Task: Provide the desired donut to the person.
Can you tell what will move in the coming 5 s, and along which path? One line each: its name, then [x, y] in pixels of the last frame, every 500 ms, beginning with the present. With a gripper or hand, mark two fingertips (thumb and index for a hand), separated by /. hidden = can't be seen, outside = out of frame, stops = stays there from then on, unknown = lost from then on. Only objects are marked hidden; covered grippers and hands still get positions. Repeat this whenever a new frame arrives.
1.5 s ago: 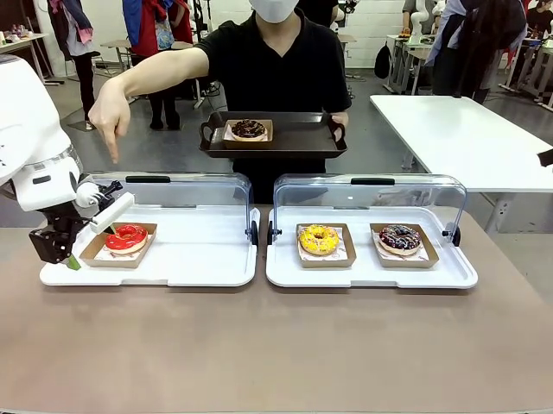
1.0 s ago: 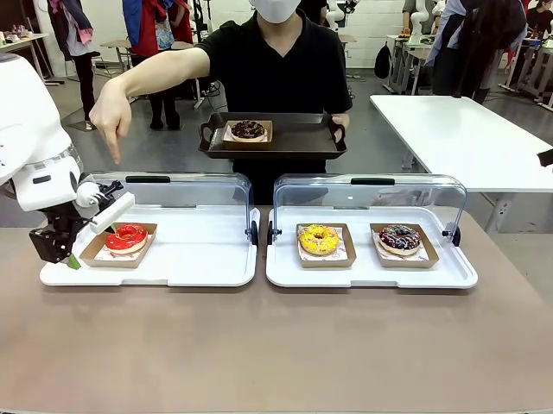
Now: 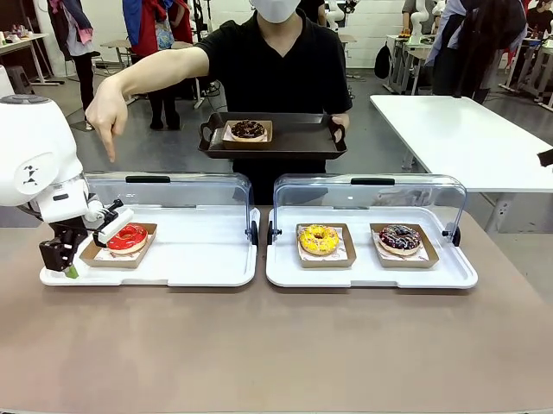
red glazed donut in cardboard box: [120, 244] [120, 244] [120, 244] [119, 247] [118, 249] [117, 252] [83, 204] [49, 157] [22, 119] stops
chocolate donut in cardboard box: [248, 135] [248, 134] [247, 133] [247, 132] [247, 132] [246, 131] [246, 133] [245, 134] [244, 135] [239, 135] [230, 137]
dark serving tray with handles: [273, 136] [273, 135] [272, 135] [272, 134] [272, 134] [271, 134] [271, 135] [271, 136] [270, 137] [266, 137] [259, 141]
human hand on the left: [117, 135]/[112, 161] [116, 135]/[111, 161] [115, 135]/[111, 160] [115, 135]/[110, 160] [114, 135]/[110, 160] [114, 135]/[110, 160] [131, 129]/[126, 149] [149, 123]/[143, 137] [168, 119]/[161, 129] [195, 121]/[186, 134] [198, 124]/[184, 137]
robot's left gripper: [73, 277]/[101, 250] [72, 282]/[99, 255] [87, 276]/[89, 274] [88, 272]/[89, 272] [89, 271]/[89, 270] [88, 270]/[88, 270] [61, 255]/[61, 255] outside outside stops

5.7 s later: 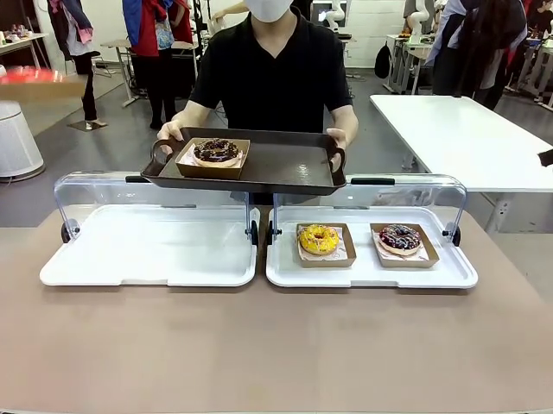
red glazed donut in cardboard box: [30, 85] [162, 1] [268, 59] [290, 104] [293, 127] [293, 145] [291, 148] [293, 151] [296, 153] stops
robot's left gripper: outside outside [233, 48]/[233, 48] [274, 105]/[274, 105] [277, 123]/[277, 123] [276, 144]/[276, 143] [276, 145]/[276, 145] [276, 149]/[276, 149] [286, 162]/[286, 162] [288, 162]/[289, 157] [288, 163]/[290, 148]

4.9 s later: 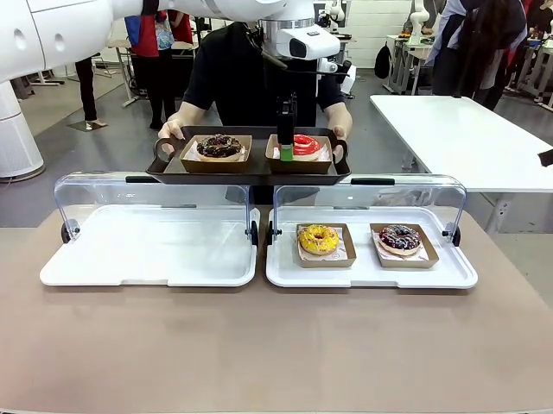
red glazed donut in cardboard box: [299, 154] [298, 153] [296, 153] [297, 148] [318, 135] [359, 117] [391, 112] [410, 114] [425, 122] [448, 134] [463, 137]
chocolate donut in cardboard box: [217, 154] [216, 153] [214, 153] [217, 149] [247, 136] [307, 123] [369, 124] [415, 128] [448, 138] [472, 150] [485, 154]
dark serving tray with handles: [250, 157] [249, 157] [247, 156] [250, 152] [277, 141] [327, 126] [375, 122] [409, 125] [437, 135] [460, 147] [475, 151]
human hand on the left: [182, 138]/[170, 152] [180, 138]/[168, 152] [178, 138]/[166, 152] [182, 134]/[172, 149] [205, 129]/[197, 144] [256, 122]/[261, 132] [320, 125]/[336, 135] [381, 136]/[398, 143] [435, 152]/[443, 157] [461, 160]/[467, 166] [473, 162]/[479, 169]
human hand on the right: [337, 129]/[336, 160] [335, 130]/[334, 160] [332, 130]/[332, 159] [331, 127]/[333, 155] [340, 120]/[348, 139] [359, 104]/[370, 111] [367, 101]/[384, 103] [377, 104]/[392, 106] [398, 113]/[402, 117] [422, 122]/[426, 127] [436, 125]/[440, 130]
robot's left gripper: [288, 162]/[290, 145] [287, 163]/[290, 144] [262, 151]/[266, 133] [144, 170]/[153, 149] [76, 228]/[86, 204] [80, 227]/[88, 204] [78, 227]/[86, 203] [60, 225]/[78, 205] outside/[18, 182] outside outside

